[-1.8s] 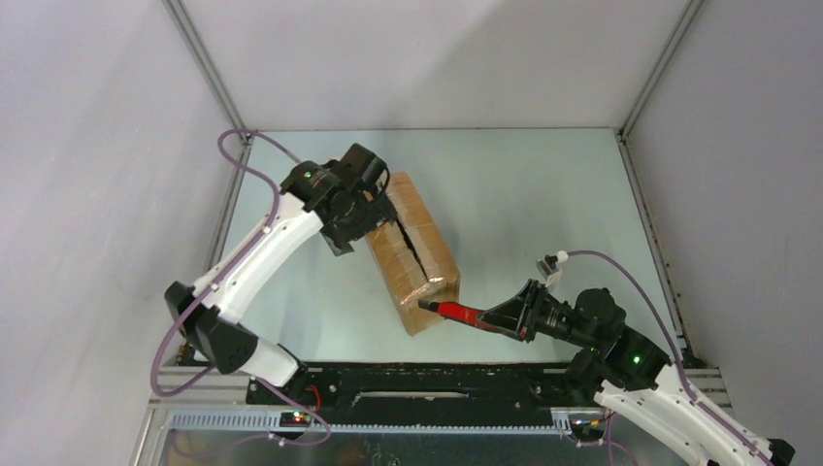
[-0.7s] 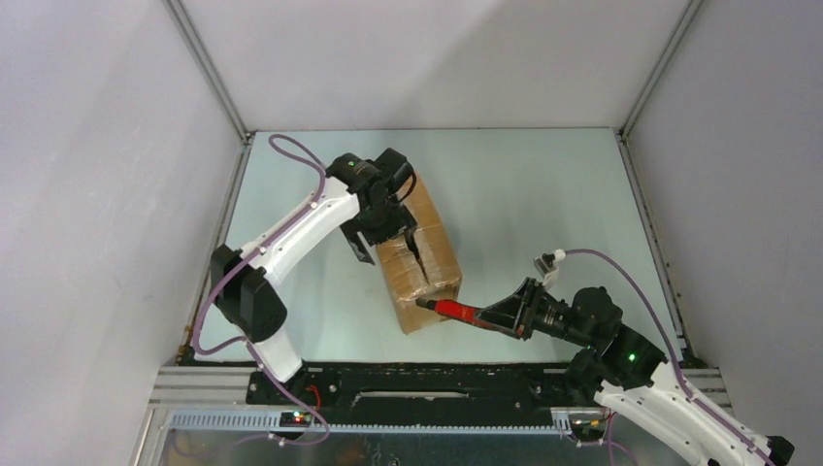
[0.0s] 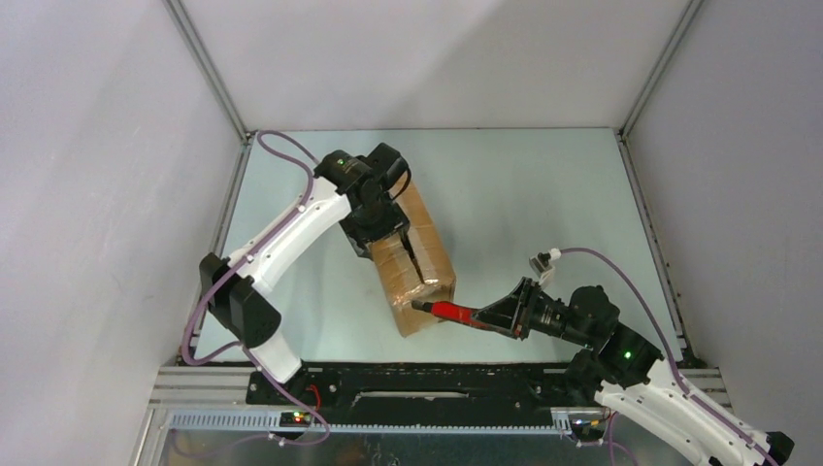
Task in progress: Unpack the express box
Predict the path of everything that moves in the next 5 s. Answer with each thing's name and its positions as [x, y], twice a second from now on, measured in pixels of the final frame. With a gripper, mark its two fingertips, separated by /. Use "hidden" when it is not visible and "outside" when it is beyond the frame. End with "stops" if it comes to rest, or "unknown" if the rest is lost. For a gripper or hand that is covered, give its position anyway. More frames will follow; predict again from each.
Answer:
robot's right gripper: [470, 315]/[472, 316] [473, 317]/[474, 318] [477, 319]/[478, 321] [480, 319]/[481, 321] [480, 322]/[481, 324] [485, 322]/[487, 324] [484, 324]/[485, 325] [482, 324]/[483, 325] stops

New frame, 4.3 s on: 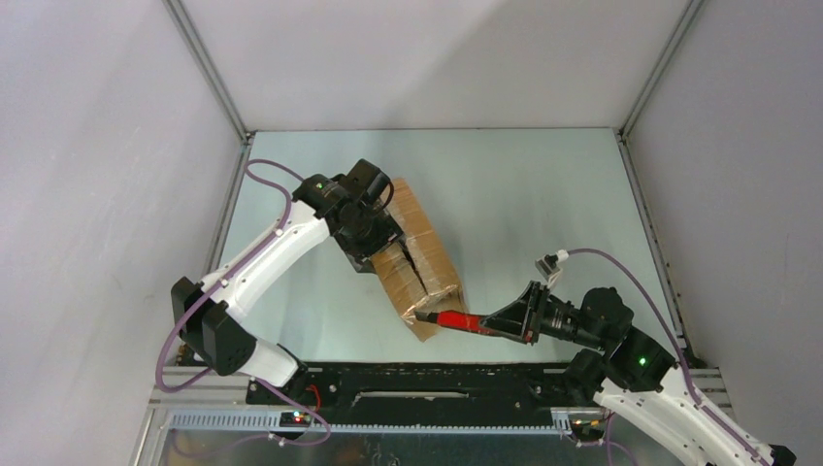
taped cardboard box: [409, 259] [409, 259] [409, 259] [408, 260] [405, 265] [406, 261] [403, 261] [400, 261] [400, 258] [417, 245] [424, 245]
red utility knife: [467, 322] [466, 322] [464, 322] [460, 319] [459, 310] [474, 303] [474, 299] [477, 295] [495, 279] [482, 272] [455, 245]
robot's left gripper: [380, 269]/[403, 251] [380, 269]/[403, 250] [380, 269]/[403, 250] [380, 270]/[403, 251] [376, 276]/[398, 255] [382, 277]/[401, 254] [373, 281]/[393, 258] [375, 279]/[393, 255] [369, 273]/[390, 252] [359, 256]/[392, 230] [392, 236]/[420, 239]
robot's right gripper: [478, 322]/[479, 323] [476, 323]/[478, 324] [475, 320]/[476, 322] [469, 317]/[470, 319] [476, 303]/[476, 304] [487, 295]/[487, 298] [462, 290]/[462, 292] [487, 285]/[487, 287] [508, 270]/[508, 273] [492, 259]/[494, 262] [467, 230]/[468, 233]

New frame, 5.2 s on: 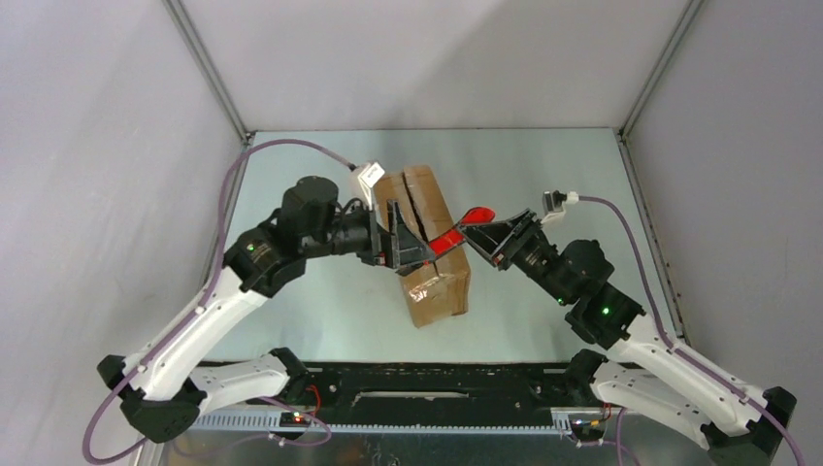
red utility knife: [449, 239] [442, 244] [434, 285] [427, 329] [435, 355] [441, 357] [441, 350] [448, 332] [458, 332] [466, 333] [470, 331]
robot's left gripper: [408, 248]/[434, 253] [438, 258]/[439, 258] [417, 285]/[418, 286] [425, 336]/[425, 338] [421, 361]/[421, 364] [421, 354]/[421, 356] [424, 347]/[424, 349] [408, 269]/[432, 285] [384, 200]/[422, 215] [405, 189]/[438, 203] [368, 220]/[406, 213]
robot's right gripper: [459, 226]/[460, 228] [450, 226]/[450, 228] [454, 270]/[457, 264] [445, 344]/[441, 324] [433, 366]/[432, 359] [432, 368]/[432, 357] [432, 361]/[432, 358] [446, 343]/[448, 341] [462, 343]/[464, 343] stops

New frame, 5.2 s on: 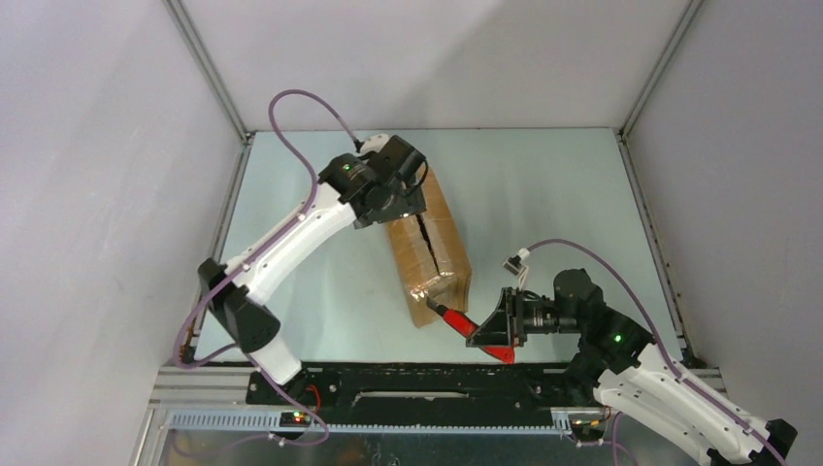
red utility knife: [471, 331] [471, 331] [471, 331] [469, 332] [462, 335] [454, 337] [454, 343] [456, 350] [455, 344] [453, 338] [452, 336]
robot's left gripper: [373, 219]/[413, 208] [376, 219]/[415, 208] [382, 223]/[421, 213] [391, 229]/[419, 222] [385, 234]/[413, 227] stops
robot's right gripper: [466, 341]/[468, 341] [466, 341]/[468, 341] [466, 341]/[468, 341] [465, 342]/[467, 342] [459, 344]/[460, 344] [450, 348]/[451, 348] [449, 351]/[451, 351] [453, 360]/[455, 360] [452, 355]/[454, 355] [448, 346]/[450, 346] [448, 345]/[450, 345]

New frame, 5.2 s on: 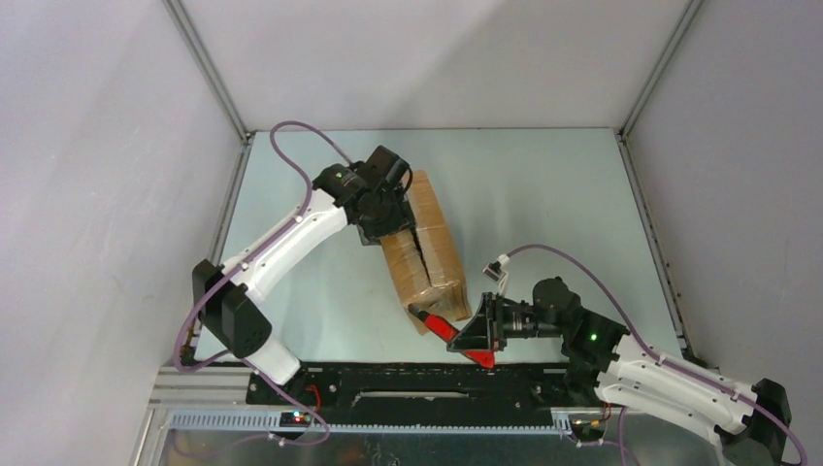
taped cardboard box: [420, 251] [423, 245] [426, 238] [423, 236] [416, 234] [411, 231] [399, 247] [388, 262] [391, 264] [396, 266] [398, 259]
red utility knife: [451, 336] [458, 334] [464, 332] [468, 331] [469, 332] [465, 332] [469, 328] [477, 315] [488, 303] [491, 308] [484, 306]
robot's left gripper: [385, 241]/[411, 231] [387, 241]/[412, 229] [386, 244]/[410, 230] [381, 247]/[405, 233] [375, 243]/[399, 229] [373, 242]/[398, 228] [356, 252]/[382, 239] [351, 255]/[378, 244] [351, 256]/[377, 245] [358, 255]/[385, 246] [364, 249]/[391, 241]
robot's right gripper: [448, 344]/[449, 345] [446, 340]/[448, 340] [462, 335]/[463, 335] [462, 337]/[464, 337] [461, 337]/[463, 337] [461, 339]/[463, 339] [470, 341]/[473, 340] [468, 323]/[471, 322] [482, 281]/[487, 283] [455, 262]/[489, 264] [420, 266]/[457, 257]

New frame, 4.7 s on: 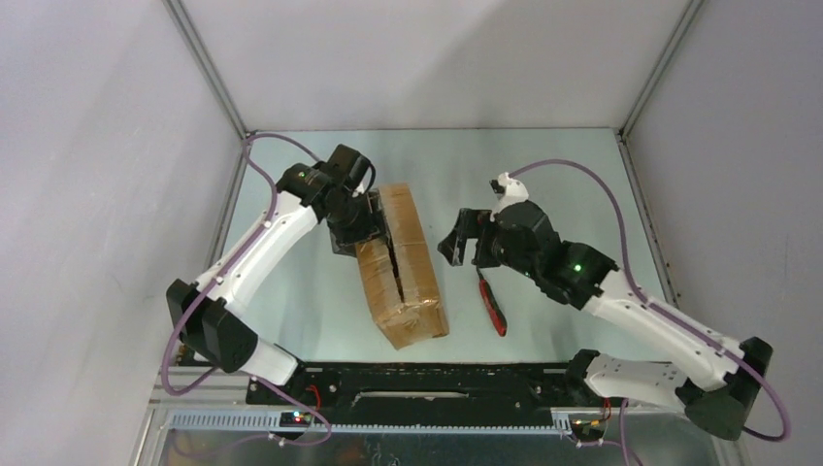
taped cardboard box: [397, 265] [398, 257] [392, 256] [386, 258] [383, 260] [374, 265] [372, 265] [368, 267] [352, 277] [364, 277] [365, 278]
robot's left gripper: [361, 253]/[388, 245] [365, 247]/[392, 239] [370, 237]/[371, 237] [333, 228]/[369, 216] [337, 223]/[378, 217] [333, 230]/[353, 228] [339, 227]/[339, 227] [326, 235]/[326, 235] [324, 249]/[324, 249] [307, 249]/[339, 229] [295, 285]/[332, 261]
robot's right gripper: [442, 244]/[477, 243] [420, 266]/[457, 258] [413, 260]/[449, 255] [409, 263]/[444, 256] [401, 264]/[437, 257] [400, 263]/[436, 257] [400, 263]/[435, 257] [398, 264]/[434, 259] [396, 266]/[431, 261] [397, 274]/[432, 263] [383, 290]/[419, 278]

